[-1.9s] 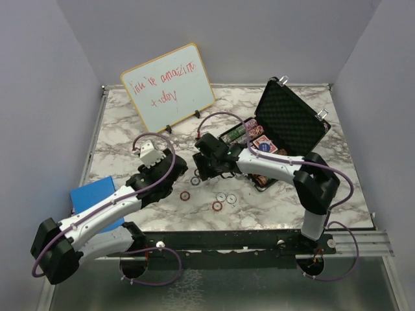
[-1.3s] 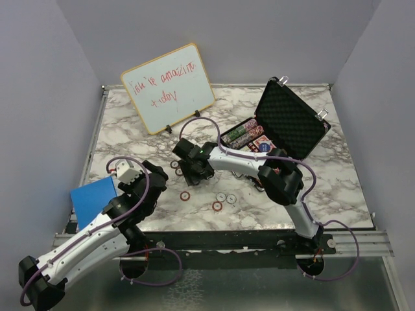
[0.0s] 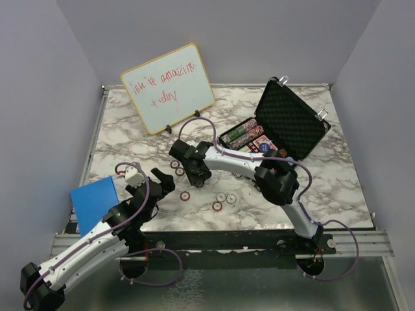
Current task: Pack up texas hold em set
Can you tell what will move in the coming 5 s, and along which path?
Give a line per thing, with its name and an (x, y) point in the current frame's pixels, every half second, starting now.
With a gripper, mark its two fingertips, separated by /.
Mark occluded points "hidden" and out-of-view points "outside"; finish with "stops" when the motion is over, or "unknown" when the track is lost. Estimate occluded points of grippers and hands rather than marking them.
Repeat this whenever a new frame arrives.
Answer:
dark poker chip: (199, 183) (204, 182) hidden hidden (163, 183) (172, 185) (185, 187) (199, 189) (206, 188) stops
robot's left gripper: (153, 186)/(171, 176) (176, 185)/(191, 183) (191, 183)/(205, 182) (174, 175)/(191, 166) (130, 168)/(147, 152) (101, 170)/(115, 151) (102, 170)/(117, 152) (116, 171)/(132, 155) (128, 171)/(145, 156) (130, 173)/(147, 158) (136, 178)/(155, 165)
robot's right gripper: (197, 183)/(203, 180) (202, 181)/(209, 179) (207, 165)/(214, 166) (206, 164)/(215, 164) (170, 173)/(181, 169) (155, 184)/(166, 177) (165, 184)/(172, 179) (196, 189)/(201, 186) (203, 190)/(213, 183) stops

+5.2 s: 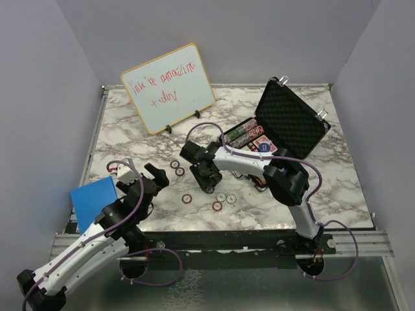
dark poker chip: (209, 189) (213, 187) (216, 183) (216, 178) (213, 176) (211, 175) (210, 174) (211, 170) (216, 173) (224, 182) (224, 174)
robot's left gripper: (144, 181)/(163, 170) (170, 185)/(187, 182) (188, 189)/(202, 189) (197, 188)/(210, 187) (206, 180)/(215, 179) (206, 175)/(211, 174) (208, 174)/(209, 174) (209, 171)/(209, 171) (216, 170)/(216, 170) (222, 183)/(222, 183) (215, 172)/(221, 183)
robot's right gripper: (207, 189)/(214, 185) (210, 187)/(217, 183) (214, 184)/(221, 181) (213, 179)/(221, 177) (209, 175)/(217, 174) (206, 174)/(214, 174) (206, 173)/(213, 173) (203, 168)/(216, 168) (217, 159)/(229, 151) (225, 181)/(225, 175) (225, 176)/(225, 176)

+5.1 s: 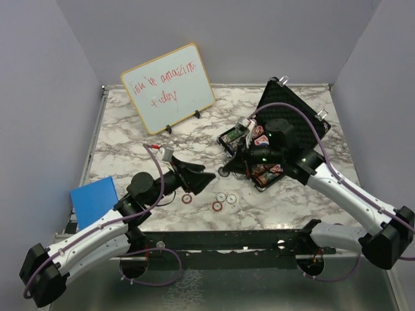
robot's left gripper: (204, 166)/(215, 173) (168, 165)/(186, 163) (167, 166)/(186, 164) (168, 166)/(187, 164) (168, 166)/(187, 165) (168, 166)/(187, 164) (168, 167)/(187, 165) stops
robot's right gripper: (224, 167)/(224, 167) (227, 145)/(227, 145) (231, 139)/(231, 139) (233, 137)/(233, 137) (229, 139)/(229, 139) (228, 141)/(228, 141) (227, 146)/(231, 143) (229, 146)/(238, 142) (221, 186)/(235, 180) (228, 200)/(242, 195) (229, 201)/(239, 196)

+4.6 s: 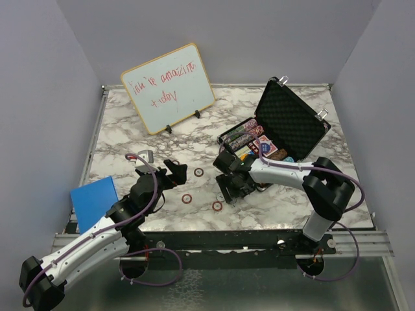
white poker chip: (231, 198) (231, 198) (231, 198) (231, 198) (230, 197) (227, 196) (222, 195) (220, 196) (220, 196) (219, 196) (220, 191)
robot's right gripper: (228, 202)/(242, 196) (229, 201)/(238, 196) (228, 201)/(238, 196) (229, 200)/(236, 197) (229, 199)/(235, 196) (224, 196)/(231, 193) (219, 196)/(225, 193) (215, 197)/(225, 192) (212, 198)/(224, 191) (216, 197)/(222, 193) (218, 194)/(225, 190)

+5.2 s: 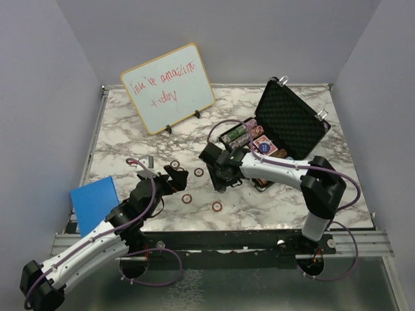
white poker chip: (221, 189) (217, 167) (207, 163) (205, 161) (205, 158) (213, 168) (218, 175) (218, 174) hidden hidden hidden
white poker chip: (221, 189) (217, 168) (207, 164) (205, 161) (205, 158) (213, 168) (218, 175) (218, 174) hidden hidden hidden
robot's left gripper: (168, 175)/(187, 171) (193, 174)/(208, 177) (203, 165)/(215, 167) (203, 161)/(206, 161) (205, 160)/(205, 160) (213, 170)/(213, 170) (219, 178)/(219, 178) (219, 177)/(219, 178) (201, 161)/(212, 172) (179, 161)/(196, 164) (177, 162)/(195, 164)
robot's right gripper: (218, 187)/(226, 184) (215, 165)/(223, 165) (205, 161)/(212, 164) (203, 160)/(209, 163) (202, 154)/(215, 159) (216, 161)/(222, 154) (221, 178)/(221, 175) (221, 177)/(221, 177) (226, 166)/(226, 166) (242, 170)/(242, 170) (227, 141)/(227, 141)

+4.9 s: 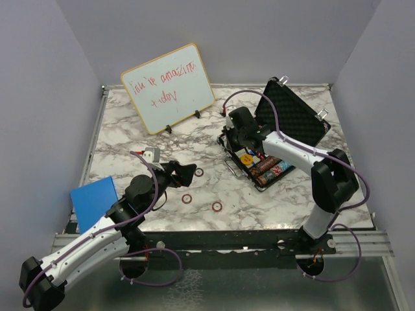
robot's left gripper: (177, 162)/(195, 164) (177, 162)/(194, 164) (176, 162)/(194, 164) (176, 162)/(194, 163) (176, 162)/(194, 163) (177, 162)/(195, 164) (174, 163)/(192, 163) (144, 143)/(167, 140) (137, 146)/(162, 142) (136, 149)/(161, 145) (136, 149)/(161, 145)
robot's right gripper: (229, 146)/(229, 146) (225, 141)/(225, 141) (227, 138)/(227, 138) (225, 140)/(230, 137) (223, 134)/(228, 131) (222, 137)/(222, 137) (220, 133)/(227, 130) (197, 168)/(208, 160) (194, 175)/(206, 166) (198, 173)/(204, 168) (199, 172)/(204, 167)

